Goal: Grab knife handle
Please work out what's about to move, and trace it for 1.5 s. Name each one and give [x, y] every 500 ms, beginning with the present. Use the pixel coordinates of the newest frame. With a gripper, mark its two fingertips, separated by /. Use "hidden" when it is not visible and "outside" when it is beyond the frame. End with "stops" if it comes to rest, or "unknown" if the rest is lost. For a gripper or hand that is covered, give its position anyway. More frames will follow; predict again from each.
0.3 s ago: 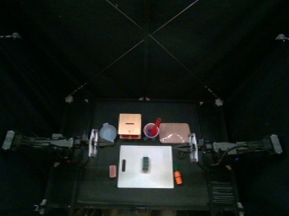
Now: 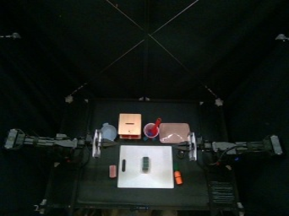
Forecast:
left gripper: [117, 143]/[117, 144] [124, 141]/[124, 142] [123, 138]/[123, 141] [123, 135]/[123, 140]
right gripper: [173, 146]/[173, 145] [169, 129]/[169, 128] [164, 125]/[163, 124] [159, 122]/[157, 120]

